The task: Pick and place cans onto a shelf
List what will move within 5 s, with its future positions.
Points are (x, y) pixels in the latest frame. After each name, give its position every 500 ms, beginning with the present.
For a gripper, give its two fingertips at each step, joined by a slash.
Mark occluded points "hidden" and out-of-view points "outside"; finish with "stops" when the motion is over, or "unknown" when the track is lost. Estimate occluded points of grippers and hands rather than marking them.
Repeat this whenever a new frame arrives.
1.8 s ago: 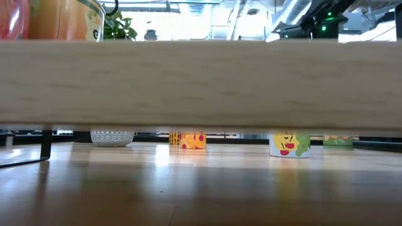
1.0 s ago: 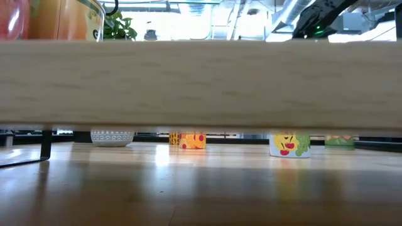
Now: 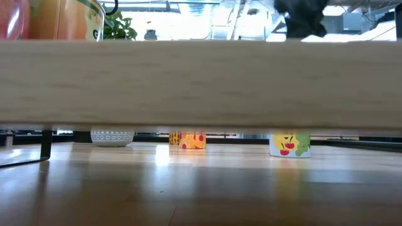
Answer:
green pears can: hidden (232, 42) (209, 32) (186, 12) (182, 29) (176, 35) (172, 40) (171, 41) (171, 41) (162, 37) (153, 34)
right gripper: (281, 56)/(305, 56) (244, 21)/(241, 28) outside outside outside outside outside (225, 48)/(220, 48) (214, 42)/(210, 42) (202, 37)/(198, 37) (197, 34)/(193, 34)

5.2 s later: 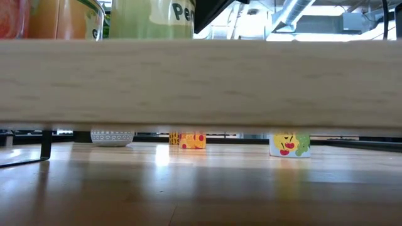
right gripper: (196, 33)/(192, 33) (196, 33)/(192, 33) (197, 31)/(193, 31) (214, 36)/(210, 36) (219, 41)/(216, 40) (222, 68)/(216, 67) (216, 82)/(210, 82) (210, 82)/(204, 82) (204, 82)/(198, 82) outside outside

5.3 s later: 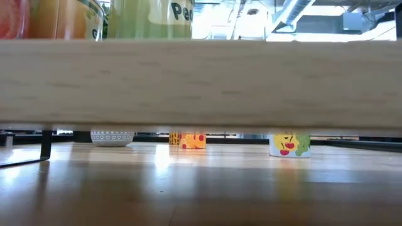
black beans can: (182, 132) (182, 132) (182, 132) (182, 132) (182, 132) (182, 132) (182, 132) (182, 132) (182, 132) (185, 132) (196, 132)
orange can with red spots: (192, 133) (192, 133) (192, 133) (192, 133) (192, 133) (192, 133) (192, 133) (192, 133) (192, 133) (192, 133) (184, 133)
right gripper: outside outside outside outside outside (308, 18)/(305, 17) (312, 22)/(309, 20) (314, 24)/(311, 23) stops
left gripper: outside outside outside outside outside (159, 96)/(188, 96) (163, 108)/(193, 108) (166, 116)/(195, 116) (168, 119)/(195, 119) (172, 121)/(197, 121) (182, 121)/(210, 121)

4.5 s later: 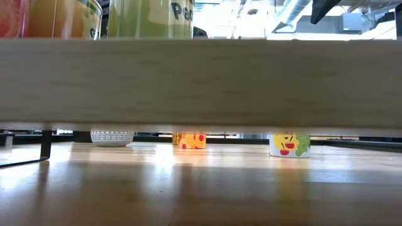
black beans can: (185, 132) (196, 132) (202, 132) (203, 132) (206, 133) (214, 133) (221, 133) stops
orange can with red spots: (192, 133) (184, 133) (180, 133) (178, 133) stops
right gripper: (315, 24)/(311, 23) (315, 24)/(311, 23) (315, 23)/(311, 22) (315, 22)/(311, 20) (315, 22)/(312, 20) (317, 24)/(313, 22) (318, 26)/(314, 24) (293, 37)/(289, 36) (289, 70)/(270, 70) (308, 112)/(267, 112) (307, 116)/(269, 116)
left gripper: (172, 121)/(197, 121) (182, 121)/(210, 121) (187, 120)/(216, 120) (187, 119)/(218, 119) (188, 118)/(219, 118) outside outside outside outside outside outside

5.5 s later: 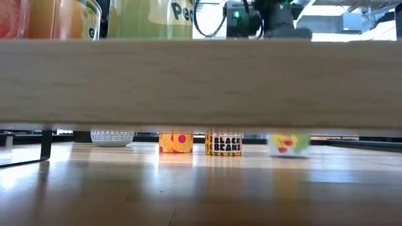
mixed fruit can: (288, 131) (261, 69) (255, 33) (258, 20) (255, 11) (264, 8) (264, 24) (258, 38) (258, 37) (260, 39) (258, 49)
right gripper: (306, 116)/(269, 116) (285, 55)/(246, 48) (283, 20)/(241, 10) (290, 9)/(245, 2) outside outside (290, 13)/(245, 9) (288, 16)/(243, 13) stops

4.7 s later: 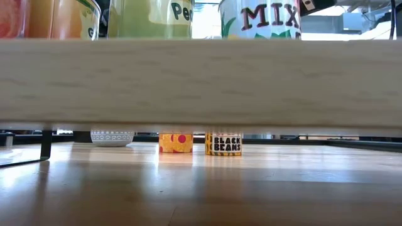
mixed fruit can: (261, 42) (257, 49) stops
black beans can: (224, 133) (224, 133) (224, 133) (224, 133) (224, 133) (221, 133) (226, 128) (265, 89) (331, 53) (367, 75) (373, 86)
right gripper: (290, 17)/(245, 14) (289, 16)/(241, 13) (281, 17)/(235, 14) (265, 44)/(222, 42) (246, 86)/(206, 85) (239, 107)/(203, 107) (244, 112)/(209, 112) (283, 71)/(247, 71) (342, 31)/(313, 31) (363, 49)/(344, 49) (359, 60)/(340, 60)

